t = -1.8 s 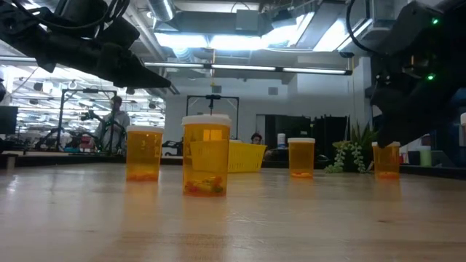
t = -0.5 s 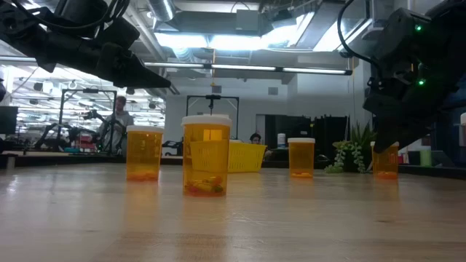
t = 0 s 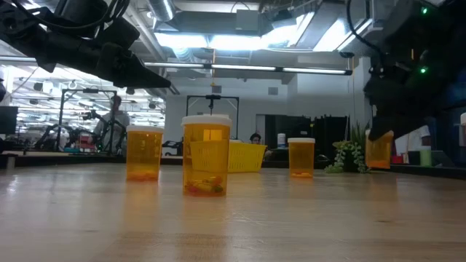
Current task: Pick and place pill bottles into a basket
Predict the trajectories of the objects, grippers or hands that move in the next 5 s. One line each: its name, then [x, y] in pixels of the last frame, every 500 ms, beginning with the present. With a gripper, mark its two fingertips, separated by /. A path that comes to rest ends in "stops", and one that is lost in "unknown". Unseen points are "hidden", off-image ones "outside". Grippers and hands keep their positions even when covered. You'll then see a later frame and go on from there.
orange pill bottle: [379, 149] [353, 111] [340, 92] [326, 85] [302, 86] [277, 88] [259, 94] [253, 108] [251, 122] [249, 136] [248, 142]
robot's right gripper: [373, 143]/[386, 145] [351, 105]/[358, 110] [338, 82]/[341, 88] [328, 75]/[330, 82] [299, 77]/[303, 83] [276, 82]/[280, 87] [256, 85]/[261, 89] [252, 97]/[256, 101] [246, 120]/[250, 122] [246, 129]/[251, 129] [245, 139]/[250, 138]

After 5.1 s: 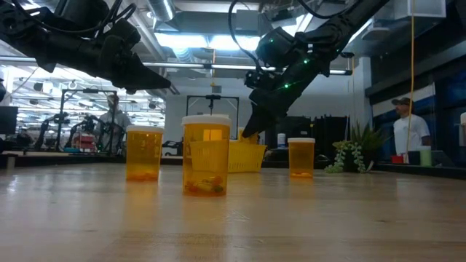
orange pill bottle: [248, 143] [248, 143] [248, 145] [248, 148] [248, 151] [246, 154] stops
robot's right gripper: [245, 139]/[250, 138] [246, 139]/[251, 139] [246, 140]/[251, 139] [246, 147]/[251, 146] [246, 147]/[251, 146] [246, 148]/[252, 146] [246, 139]/[252, 138] [246, 113]/[251, 112] [268, 82]/[272, 83] [309, 92]/[308, 95] [339, 106]/[336, 110]

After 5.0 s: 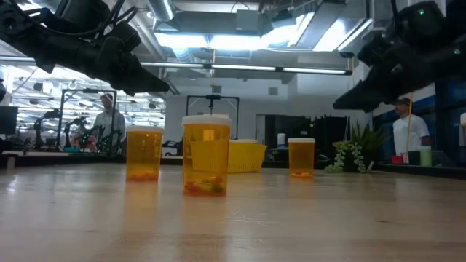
robot's right gripper: [339, 106]/[336, 110] [343, 118]/[340, 120] [337, 124]/[334, 127] [332, 144]/[327, 148] [325, 145]/[318, 149] [316, 151]/[311, 155] [302, 155]/[298, 157] [298, 157]/[295, 158] [295, 164]/[292, 165] [296, 148]/[293, 148] [299, 152]/[296, 153]

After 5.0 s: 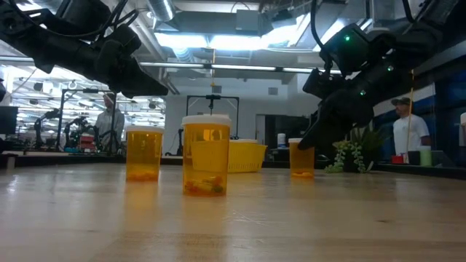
orange pill bottle: [302, 158] [302, 158] [302, 158] [302, 158] [302, 158] [300, 156] [292, 138] [277, 109] [261, 100] [242, 100] [233, 114]
robot's right gripper: [299, 152]/[296, 153] [299, 153]/[297, 153] [300, 153]/[297, 153] [301, 154]/[298, 154] [300, 154]/[297, 153] [297, 150]/[295, 150] [291, 133]/[288, 134] [276, 102]/[274, 105] [260, 91]/[260, 95] [241, 92]/[243, 95] [230, 108]/[233, 109]

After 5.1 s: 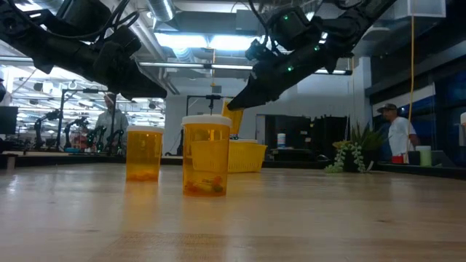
orange pill bottle: [232, 116] [233, 123] [234, 129] [236, 136] [237, 143] [238, 146] [239, 148] [240, 149] stops
robot's right gripper: [230, 111]/[232, 111] [232, 119]/[234, 119] [231, 130]/[234, 130] [235, 136]/[238, 135] [234, 135]/[236, 134] [235, 144]/[236, 143] [236, 145]/[237, 143] [237, 146]/[239, 145] stops

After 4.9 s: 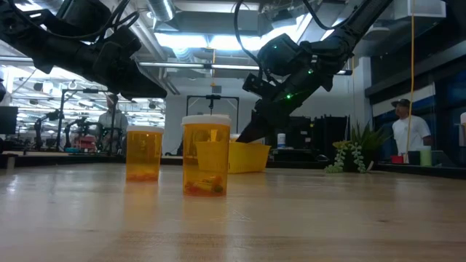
robot's left gripper: [166, 95]/[166, 95] [166, 95]/[166, 95] [166, 95]/[166, 95] [166, 95]/[166, 95] [166, 95]/[166, 95] [165, 97]/[165, 96] [165, 98]/[164, 97] [159, 99]/[156, 97] [156, 96]/[142, 86] [154, 96]/[137, 86] [129, 127]/[105, 119]
robot's right gripper: [239, 148]/[241, 145] [239, 149]/[241, 145] [242, 147]/[243, 142] [242, 145]/[243, 140] [239, 125]/[241, 121] [257, 84]/[258, 86] [289, 90]/[289, 90] [308, 101]/[308, 102] [308, 103]/[308, 104] stops

